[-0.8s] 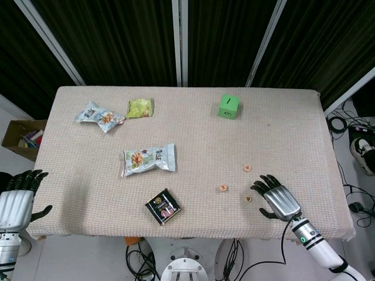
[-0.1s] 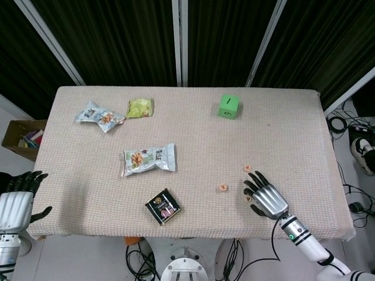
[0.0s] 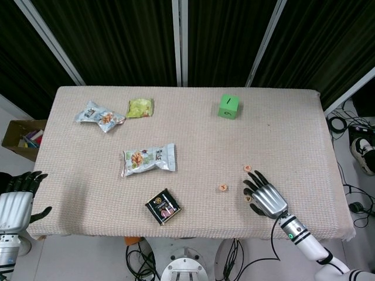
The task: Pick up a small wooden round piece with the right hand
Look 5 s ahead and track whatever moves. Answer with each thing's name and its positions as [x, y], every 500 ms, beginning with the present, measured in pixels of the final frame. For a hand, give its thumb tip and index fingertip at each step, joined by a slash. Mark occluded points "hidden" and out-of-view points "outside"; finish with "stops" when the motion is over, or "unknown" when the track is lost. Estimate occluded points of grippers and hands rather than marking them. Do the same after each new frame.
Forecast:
round wooden piece with dark character: [248, 198] [248, 195] [235, 190] [225, 187] stops
round wooden piece with red character: [247, 168] [247, 168] [247, 168] [247, 168] [247, 168] [247, 168] [247, 168] [247, 168] [245, 169] [235, 177] [226, 185]
right robot hand: [250, 204]/[245, 193] [249, 199]/[246, 190] [236, 194]/[231, 186] [227, 191]/[221, 183] [225, 191]/[220, 183] [227, 190]/[220, 181] [246, 179]/[241, 168] [252, 173]/[248, 163] [245, 173]/[242, 164] [236, 182]/[231, 173] [228, 190]/[222, 182]

